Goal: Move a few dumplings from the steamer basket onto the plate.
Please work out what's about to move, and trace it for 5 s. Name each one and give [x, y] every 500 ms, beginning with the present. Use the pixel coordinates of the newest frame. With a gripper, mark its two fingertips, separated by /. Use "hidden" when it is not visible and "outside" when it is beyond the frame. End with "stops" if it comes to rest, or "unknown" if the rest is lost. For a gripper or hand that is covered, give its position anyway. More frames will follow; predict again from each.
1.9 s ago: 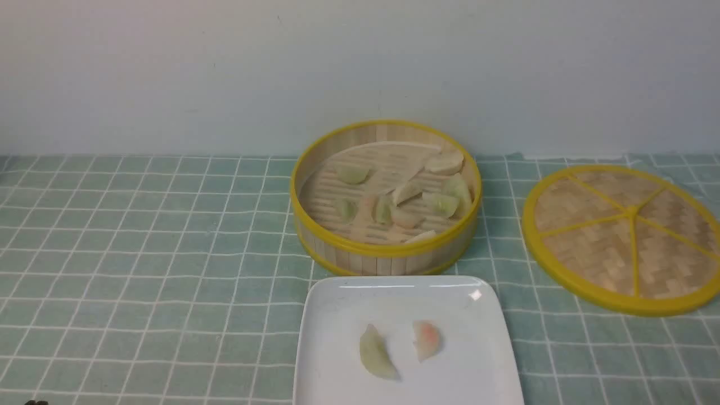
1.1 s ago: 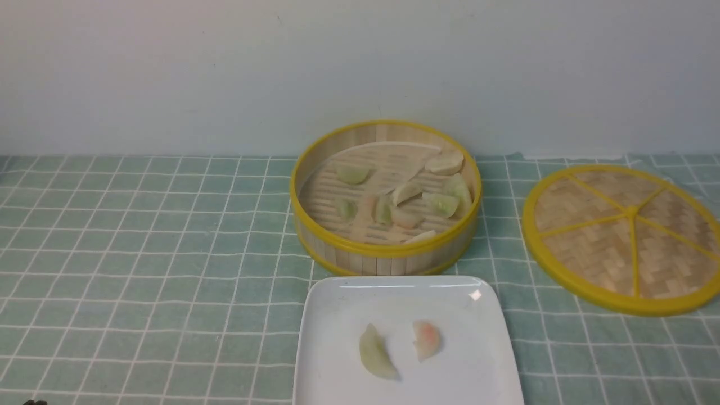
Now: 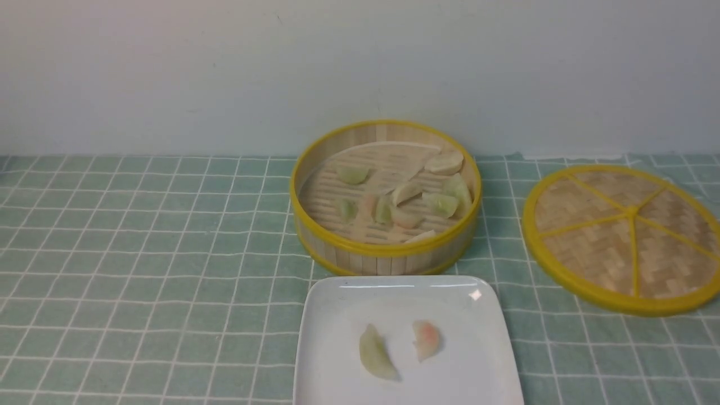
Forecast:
small green dumpling: [345, 208] [345, 208] [345, 208] [345, 208] [343, 209] [337, 214] [335, 215] [330, 218] [333, 166] [335, 290] [331, 325]
robot's left gripper: outside [190, 211]/[190, 211] [316, 177]/[316, 177] [331, 187]/[352, 194] [334, 200]/[350, 206] [331, 182]/[331, 182] [335, 184]/[340, 187] [329, 209]/[348, 218] [348, 97]/[364, 102] [344, 306]/[359, 314] [339, 306]/[365, 323]
robot's right gripper: outside outside [715, 308]/[716, 308] [719, 299]/[719, 299] outside outside stops

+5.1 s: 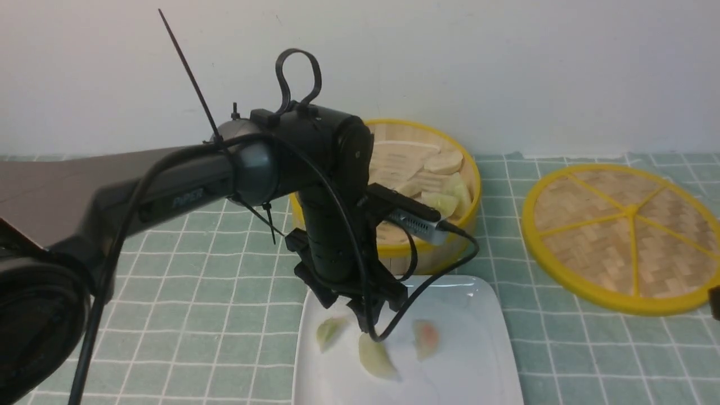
pale pink dumpling: hidden [404, 217] [404, 217] [406, 218] [422, 170] [457, 212] [475, 346] [470, 369] [467, 374] stops
robot's left gripper: [336, 304]/[367, 324] [320, 222]/[321, 222] [187, 264]/[187, 264] [113, 265]/[113, 265] [108, 262]/[108, 262] [107, 261]/[107, 261] [107, 261]/[107, 261] [140, 228]/[140, 228] [178, 190]/[178, 190] [129, 239]/[129, 239] [56, 302]/[56, 302]
robot's right gripper: outside [589, 203]/[589, 203] [431, 188]/[435, 185] [392, 218]/[411, 202] [401, 179]/[413, 172] [461, 219]/[475, 209] [454, 343]/[473, 331] [527, 233]/[530, 232] outside outside outside

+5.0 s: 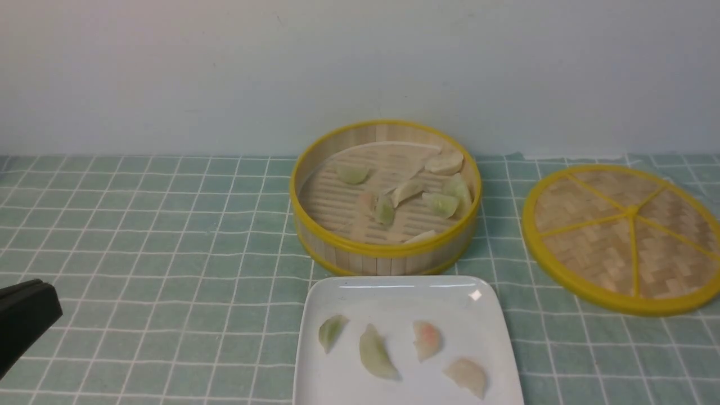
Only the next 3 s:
robot's left gripper: [56, 302]/[56, 302] [59, 327]/[59, 327] outside stops

